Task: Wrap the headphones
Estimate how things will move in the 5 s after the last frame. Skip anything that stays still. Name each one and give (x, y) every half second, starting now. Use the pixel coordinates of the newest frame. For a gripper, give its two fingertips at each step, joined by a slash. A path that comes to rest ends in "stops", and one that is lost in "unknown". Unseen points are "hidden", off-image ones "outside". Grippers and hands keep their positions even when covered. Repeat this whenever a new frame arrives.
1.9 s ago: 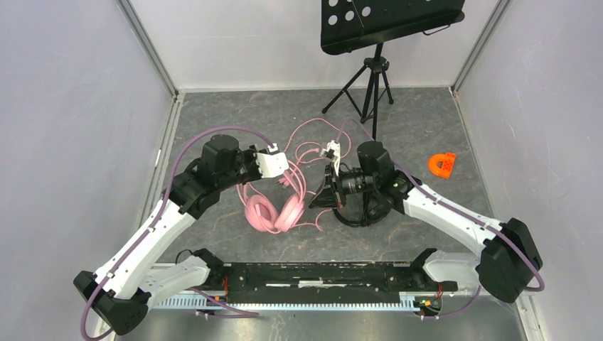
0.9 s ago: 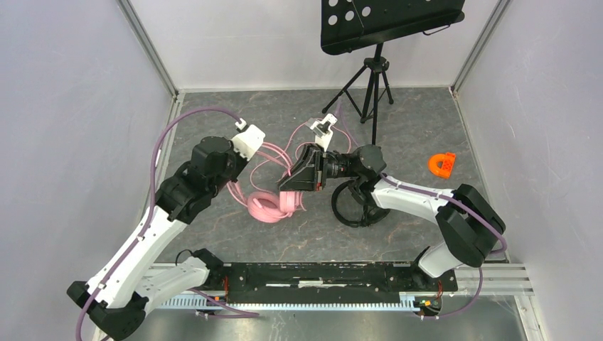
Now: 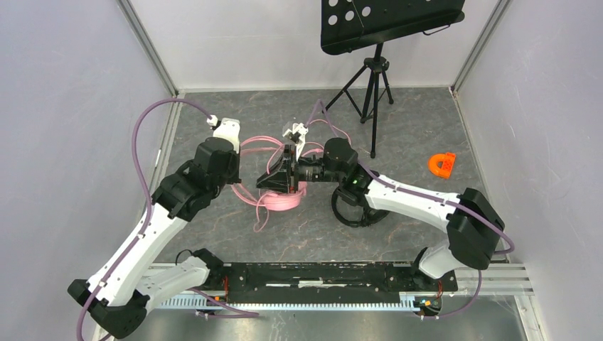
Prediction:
pink headphones with cable: (271, 176) (270, 163) (268, 149) (270, 133) (273, 128) (276, 128) (273, 126) (276, 150) (277, 186) (269, 213) (262, 210)
robot's left gripper: (234, 163)/(234, 163) (230, 158)/(230, 158) (228, 150)/(228, 150) (225, 131)/(225, 131) (229, 127)/(229, 127) (232, 128)/(232, 128) (231, 125)/(231, 125) (234, 140)/(234, 140) (236, 172)/(236, 172) (245, 179)/(245, 179) (247, 172)/(247, 172)
robot's right gripper: (257, 184)/(257, 182) (265, 180)/(265, 178) (266, 184)/(268, 175) (286, 192)/(290, 179) (271, 204)/(276, 184) (256, 195)/(265, 177) (261, 194)/(261, 194) (277, 193)/(277, 193) (300, 172)/(300, 172) (316, 173)/(316, 173) (313, 192)/(313, 192)

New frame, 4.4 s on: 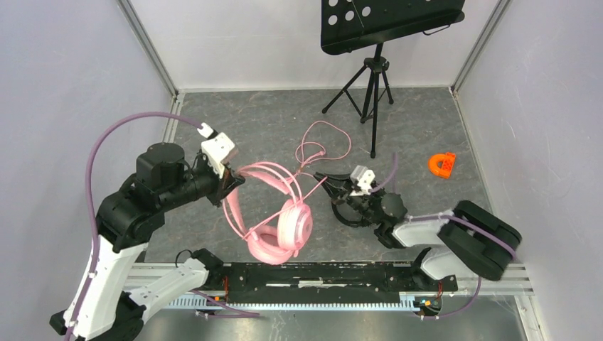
pink headphones with cable: (270, 214) (263, 211) (260, 206) (260, 200) (256, 194) (255, 190) (254, 178) (259, 165) (270, 159) (279, 153) (279, 147)
robot's left gripper: (245, 178)/(245, 178) (247, 172)/(247, 172) (242, 162)/(242, 162) (240, 158)/(240, 158) (233, 158)/(233, 158) (224, 160)/(224, 160) (215, 162)/(215, 162) (219, 158)/(219, 158) (229, 157)/(229, 157) (237, 151)/(237, 151) (235, 145)/(235, 145)
robot's right gripper: (315, 172)/(315, 172) (314, 190)/(314, 190) (305, 200)/(305, 200) (304, 200)/(304, 200) (285, 200)/(284, 199) (264, 198)/(264, 196) (254, 199)/(254, 197) (253, 204)/(254, 203) (262, 199)/(263, 197) (266, 204)/(268, 199) (265, 206)/(266, 201)

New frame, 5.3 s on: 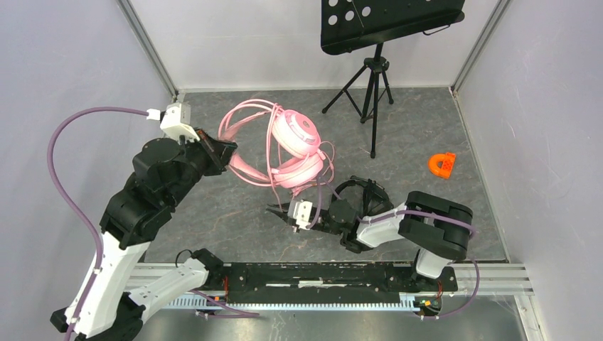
pink headphones with cable: (278, 145) (286, 168) (288, 191) (277, 201) (266, 197) (264, 195) (266, 197) (268, 193) (267, 189) (264, 184) (268, 182)
robot's left gripper: (235, 144)/(235, 144) (241, 150)/(241, 150) (254, 173)/(254, 173) (241, 174)/(241, 174) (235, 163)/(235, 163) (239, 160)/(239, 160) (241, 160)/(241, 160) (244, 155)/(244, 155) (242, 152)/(242, 152) (233, 151)/(233, 151) (230, 166)/(230, 166)
robot's right gripper: (266, 207)/(267, 205) (275, 197)/(275, 197) (299, 185)/(300, 183) (310, 167)/(310, 167) (306, 170)/(306, 170) (306, 175)/(306, 175) (306, 179)/(306, 179) (299, 189)/(299, 189) (291, 192)/(291, 191) (274, 187)/(274, 186) (261, 188)/(261, 186)

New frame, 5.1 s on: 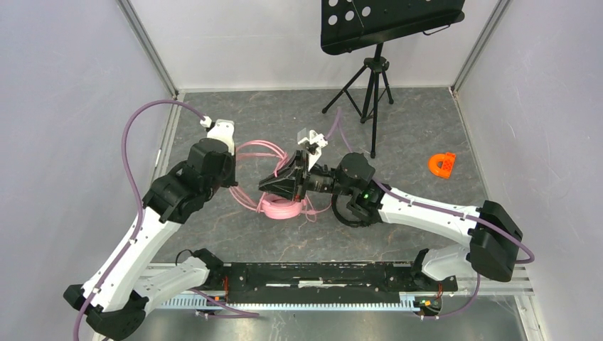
pink headphones with cable: (269, 181) (269, 172) (270, 164) (273, 158) (277, 150) (280, 142) (282, 137) (284, 133) (285, 138) (285, 152) (285, 166)
robot's left gripper: (232, 167)/(232, 167) (236, 165)/(236, 165) (238, 160)/(238, 160) (237, 157)/(237, 157) (238, 151)/(238, 151) (239, 147)/(239, 147) (243, 144)/(243, 144) (245, 140)/(245, 140) (246, 138)/(246, 138) (245, 138)/(245, 138) (243, 158)/(243, 158)
robot's right gripper: (259, 186)/(259, 184) (262, 180)/(263, 178) (265, 181)/(266, 179) (262, 180)/(263, 178) (263, 179)/(264, 178) (270, 184)/(271, 182) (277, 188)/(278, 186) (273, 194)/(275, 190) (273, 197)/(275, 192) (284, 192)/(284, 192) (299, 182)/(299, 182)

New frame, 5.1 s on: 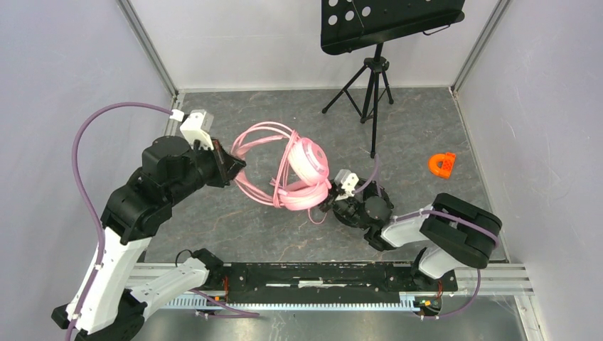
pink headphones with cable: (285, 169) (285, 198) (279, 209) (273, 207) (271, 205) (269, 201) (267, 193) (265, 186) (265, 170) (265, 160) (265, 157)
robot's left gripper: (244, 162)/(244, 162) (251, 178)/(251, 178) (252, 179)/(252, 179) (251, 170)/(251, 170) (250, 166)/(250, 166) (251, 164)/(251, 164) (244, 159)/(244, 159) (235, 157)/(235, 157) (227, 154)/(227, 154) stops
robot's right gripper: (302, 181)/(302, 181) (316, 173)/(318, 171) (318, 167)/(318, 167) (311, 169)/(311, 169) (310, 193)/(310, 193) (300, 206)/(301, 205) (292, 205)/(292, 203) (279, 194)/(279, 192) (269, 189)/(270, 186) (266, 181)/(267, 178) (263, 174)/(264, 173)

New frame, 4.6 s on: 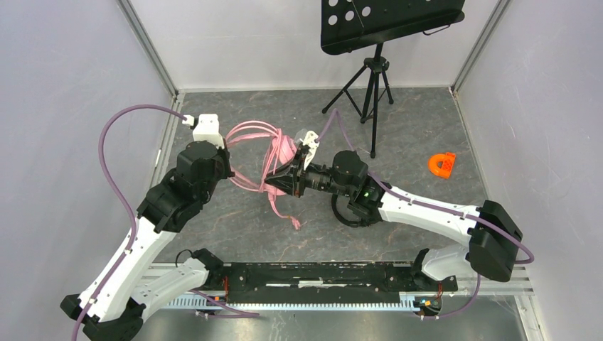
pink headphones with cable: (265, 159) (265, 156) (268, 149) (273, 138) (278, 134) (282, 132) (283, 127) (278, 110) (285, 145) (293, 183) (291, 207)
robot's left gripper: (226, 152)/(226, 152) (228, 152)/(228, 152) (230, 150)/(230, 150) (234, 140)/(234, 140) (237, 137)/(237, 137) (242, 136)/(242, 136) (241, 131)/(241, 131) (235, 116)/(235, 116) (244, 122)/(244, 122) (263, 161)/(263, 161) (262, 174)/(262, 174)
robot's right gripper: (265, 179)/(266, 176) (263, 175)/(264, 173) (266, 177)/(268, 174) (274, 186)/(279, 178) (292, 203)/(298, 189) (276, 200)/(284, 183) (277, 188)/(278, 186) (300, 201)/(302, 198) (308, 191)/(309, 190) (316, 177)/(316, 176) (327, 173)/(327, 172)

